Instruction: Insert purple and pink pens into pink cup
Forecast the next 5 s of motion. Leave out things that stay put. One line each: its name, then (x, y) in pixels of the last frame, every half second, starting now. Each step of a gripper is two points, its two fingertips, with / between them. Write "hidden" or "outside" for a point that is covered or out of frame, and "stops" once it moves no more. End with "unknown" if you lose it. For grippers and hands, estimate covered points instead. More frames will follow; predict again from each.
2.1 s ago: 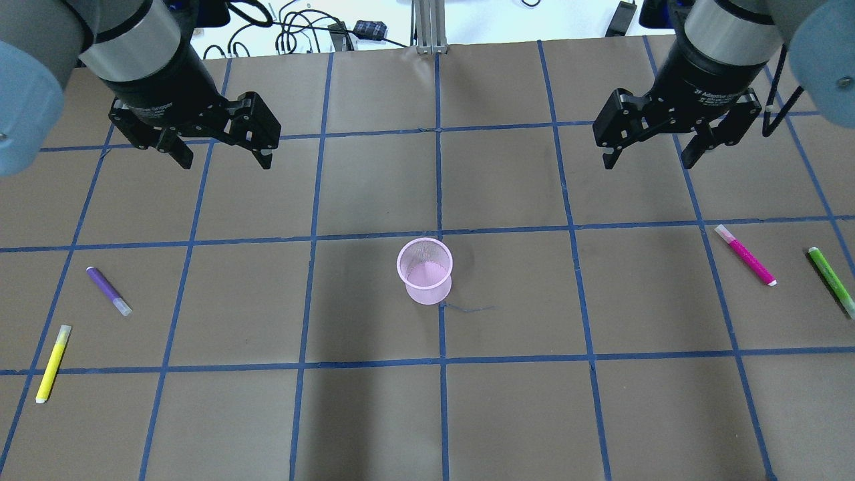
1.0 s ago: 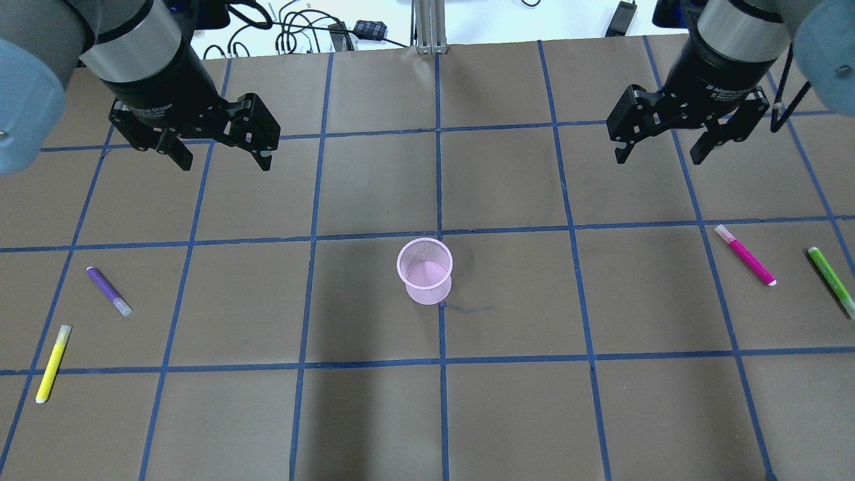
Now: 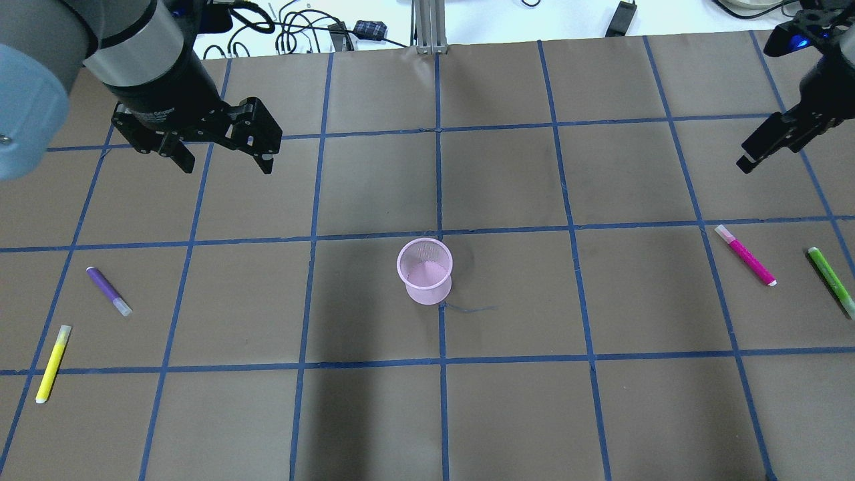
pink pen: (745, 255) (745, 255) (745, 255) (745, 255) (745, 255) (745, 255) (747, 255) (758, 252) (761, 208) (695, 164) (597, 164)
robot's left gripper: (196, 167)/(267, 168) (196, 168)/(268, 168) (197, 168)/(268, 168) (196, 168)/(268, 169) (197, 168)/(269, 168) (196, 169)/(268, 169) (169, 196)/(239, 194) (84, 242)/(148, 224) (42, 257)/(98, 233) (40, 260)/(92, 236) (37, 275)/(85, 246)
robot's right gripper: (743, 166)/(790, 148) (771, 200)/(807, 173) (751, 237)/(783, 210) (747, 268)/(777, 243) (744, 272)/(773, 246) (746, 270)/(766, 252) (748, 273)/(764, 259) (768, 268)/(774, 263) (774, 223)/(780, 217) (713, 172)/(719, 165) (612, 173)/(616, 164)

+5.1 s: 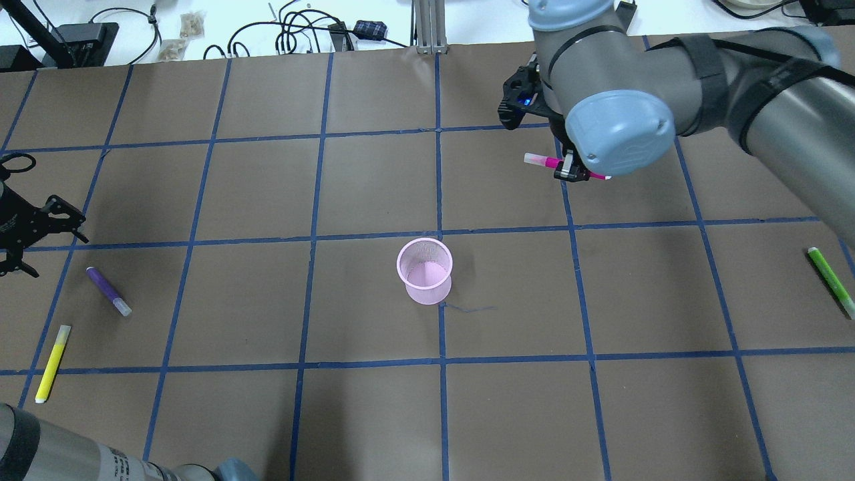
pink pen: (568, 167) (520, 201) (480, 230) (461, 249) (452, 257) (442, 266) (435, 268) stops
purple pen: (108, 291) (108, 291) (108, 291) (109, 291) (110, 291) (112, 290) (115, 280) (116, 270) (135, 227) (194, 195) (293, 180)
robot's left gripper: (38, 273)/(83, 241) (60, 283)/(99, 248) (76, 285)/(113, 254) (85, 292)/(120, 261) (93, 292)/(120, 267) (103, 285)/(114, 274) (108, 275)/(114, 269) (105, 264)/(112, 258) (123, 220)/(130, 214) (181, 182)/(189, 177) (278, 165)/(285, 159)
robot's right gripper: (586, 176)/(589, 167) (522, 204)/(525, 195) (502, 241)/(505, 230) (475, 259)/(478, 248) (463, 268)/(465, 258) (457, 272)/(459, 262) (447, 273)/(452, 250) (471, 237)/(494, 183) (581, 159)/(634, 125) (623, 127)/(690, 117) (613, 138)/(681, 134)

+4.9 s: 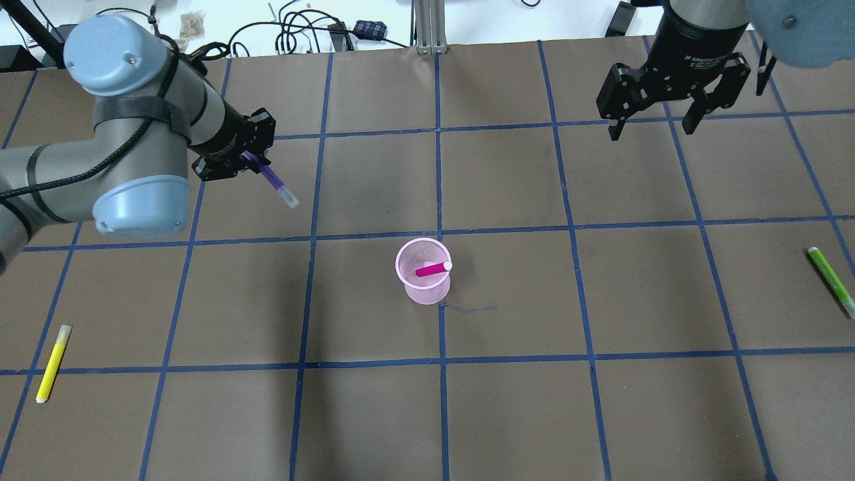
purple pen: (274, 180) (333, 179) hidden (394, 226) (403, 243) hidden hidden (404, 258) (398, 261) hidden hidden
robot's left gripper: (258, 167)/(266, 161) (323, 168)/(331, 160) (367, 198)/(374, 190) (379, 220)/(387, 212) (388, 234)/(395, 227) (388, 236)/(395, 228) (383, 236)/(389, 228) (384, 243)/(391, 236) (378, 255)/(403, 229) (373, 257)/(410, 218) (350, 225)/(395, 191)
robot's right gripper: (616, 135)/(684, 130) (613, 139)/(682, 135) (616, 134)/(686, 131) (606, 134)/(675, 136) (604, 135)/(673, 138) (603, 134)/(671, 137) (602, 133)/(670, 137) (603, 137)/(671, 141) (605, 146)/(674, 151) stops

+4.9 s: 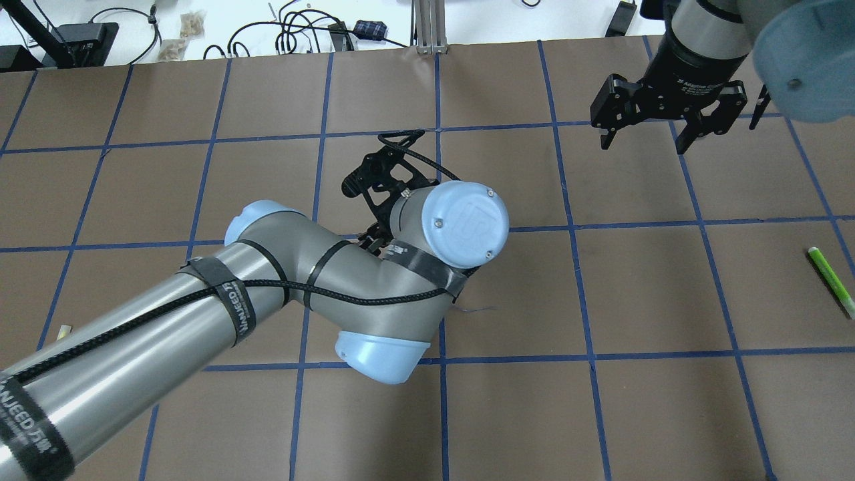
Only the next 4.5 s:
robot's left gripper: (363, 237)/(405, 200) (295, 189)/(347, 161) (196, 162)/(261, 138) (175, 174)/(247, 159) (182, 178)/(253, 175) (176, 160)/(247, 160) (180, 129)/(248, 130) (186, 120)/(254, 121) (185, 135)/(254, 136) (179, 142)/(250, 141)

